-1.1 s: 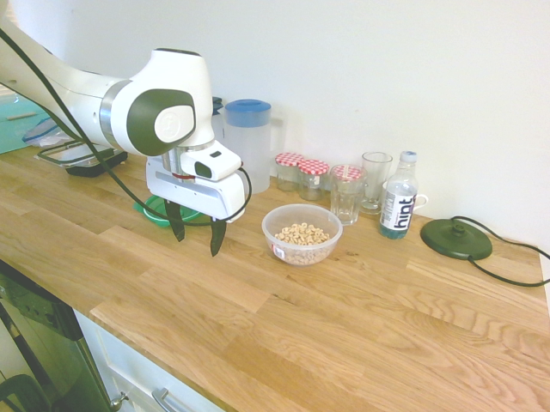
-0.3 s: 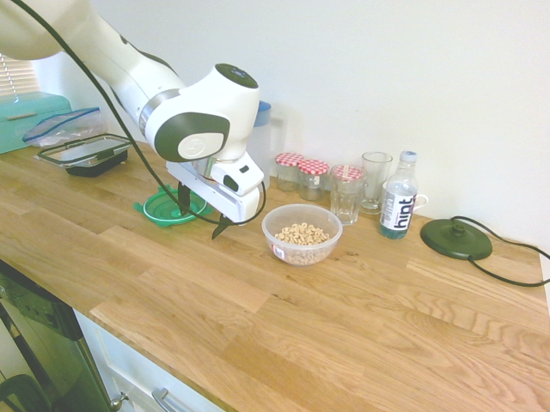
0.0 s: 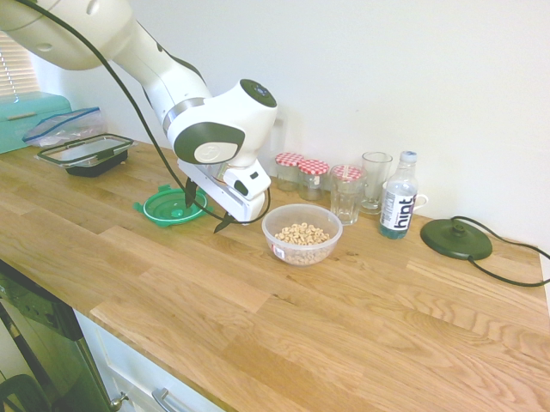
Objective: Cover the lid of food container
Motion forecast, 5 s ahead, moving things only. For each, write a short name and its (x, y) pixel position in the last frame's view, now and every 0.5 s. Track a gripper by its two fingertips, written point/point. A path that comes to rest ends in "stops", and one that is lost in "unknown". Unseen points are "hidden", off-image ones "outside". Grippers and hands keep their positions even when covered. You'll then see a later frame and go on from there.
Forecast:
green plastic lid: (174, 206) (174, 206) (174, 207) (173, 207) (171, 207) (169, 205) (167, 195) (168, 168) (188, 153) (235, 142) (275, 159)
gripper: (217, 228)/(193, 206) (209, 223)/(189, 198) (199, 216)/(181, 191) (199, 217)/(182, 192) (194, 217)/(184, 200) (191, 214)/(187, 208) (189, 210)/(188, 209) (195, 163)/(194, 162) (216, 136)/(215, 136) (253, 109)/(252, 110) (280, 126)/(279, 128)

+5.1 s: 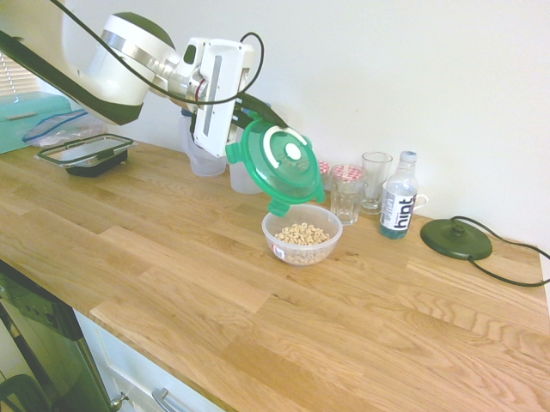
green plastic lid: (280, 161) (290, 178) (293, 193) (295, 203) (297, 206) (300, 207) (303, 209) (303, 212) (302, 215) (300, 214) (299, 208)
gripper: (280, 125)/(280, 127) (278, 133)/(278, 135) (282, 158)/(282, 160) (282, 171)/(282, 173) (284, 175)/(284, 177) (288, 175)/(288, 177) (291, 178)/(291, 180) (292, 181)/(292, 182) (293, 184)/(293, 185) (290, 181)/(290, 196) (295, 182)/(290, 208)

